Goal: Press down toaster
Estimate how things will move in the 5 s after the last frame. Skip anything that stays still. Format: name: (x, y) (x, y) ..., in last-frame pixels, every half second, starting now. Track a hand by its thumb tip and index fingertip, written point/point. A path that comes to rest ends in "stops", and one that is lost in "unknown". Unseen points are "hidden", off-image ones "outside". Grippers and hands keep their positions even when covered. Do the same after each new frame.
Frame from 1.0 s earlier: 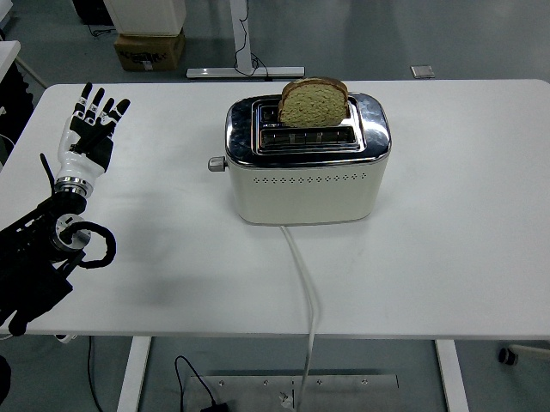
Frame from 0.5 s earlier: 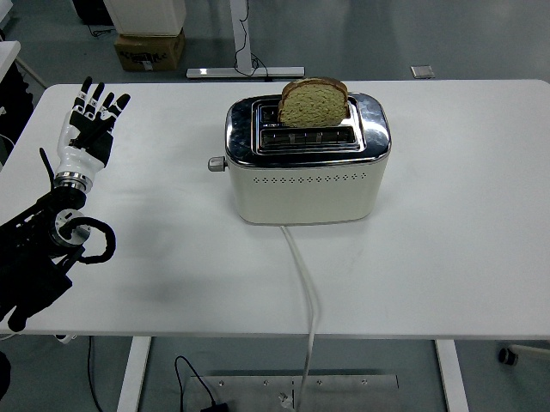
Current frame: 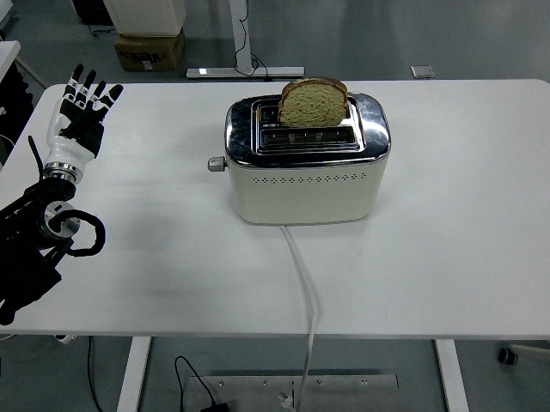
black and white robot hand: (120, 87)/(81, 65) (107, 97)/(67, 60) (128, 122)/(101, 57) (157, 145)/(152, 70) (161, 204)/(183, 127) (163, 221)/(196, 148) (166, 227)/(200, 154) (168, 227)/(203, 154) (171, 233)/(208, 162) stops

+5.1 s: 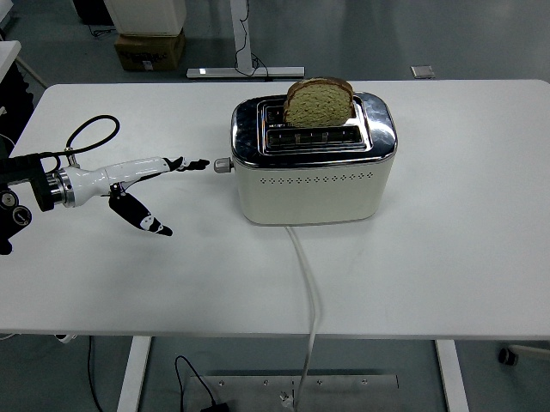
silver toaster lever: (223, 166) (223, 166) (223, 167) (224, 171) (226, 179) (225, 177) (223, 164) stops
slice of bread: (319, 108) (319, 108) (319, 110) (319, 115) (319, 124) (319, 120) (319, 106) stops
black and white robot hand: (171, 233)/(208, 162) (174, 231)/(212, 159) (179, 233)/(217, 161) (185, 238)/(222, 167) (186, 245)/(223, 175) (180, 251)/(216, 183) (170, 232)/(195, 161) (156, 198)/(164, 124) (135, 146)/(120, 79) (127, 103)/(93, 53) (122, 93)/(82, 61)

